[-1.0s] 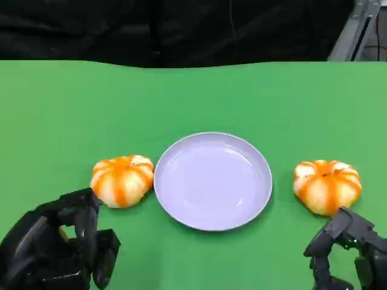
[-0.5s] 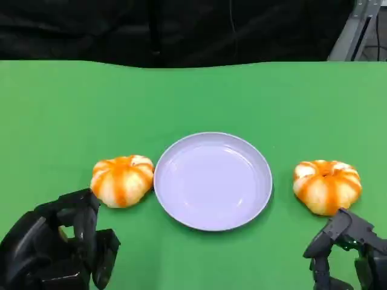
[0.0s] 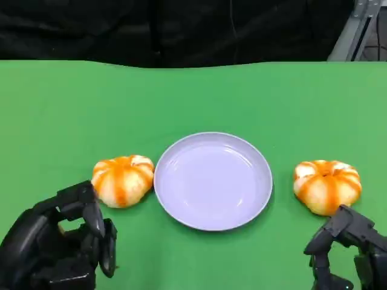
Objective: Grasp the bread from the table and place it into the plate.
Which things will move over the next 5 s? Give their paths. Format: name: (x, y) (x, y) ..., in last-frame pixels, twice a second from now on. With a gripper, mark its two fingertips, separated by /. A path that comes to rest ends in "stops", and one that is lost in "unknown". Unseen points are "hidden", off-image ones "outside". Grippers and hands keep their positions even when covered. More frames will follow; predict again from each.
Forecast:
orange striped bread bun: (122, 181) (122, 181) (122, 181) (122, 181) (122, 181) (123, 180) (124, 180) (125, 179) (126, 177) (125, 167) (130, 139)
left gripper: (91, 270)/(102, 236) (94, 275)/(127, 222) (105, 256)/(131, 202) (115, 237)/(135, 181) (125, 217)/(138, 161) (125, 213)/(137, 162) (126, 209)/(135, 163) (126, 206)/(134, 163) (127, 203)/(134, 164) (128, 193)/(129, 154) (134, 167)/(132, 126)

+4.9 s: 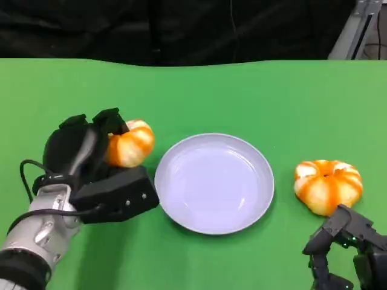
orange striped bread bun: (126, 144) (150, 129) (192, 146) (212, 162) (210, 173) (208, 179) (207, 184) stops
left gripper: (129, 171)/(128, 131) (154, 157)/(153, 116) (191, 174)/(197, 133) (208, 189)/(218, 149) (206, 199)/(216, 160) (206, 200)/(217, 154) (208, 195)/(224, 137) (214, 186)/(231, 135) (176, 205)/(217, 164) (122, 262)/(137, 224) (106, 279)/(111, 265)

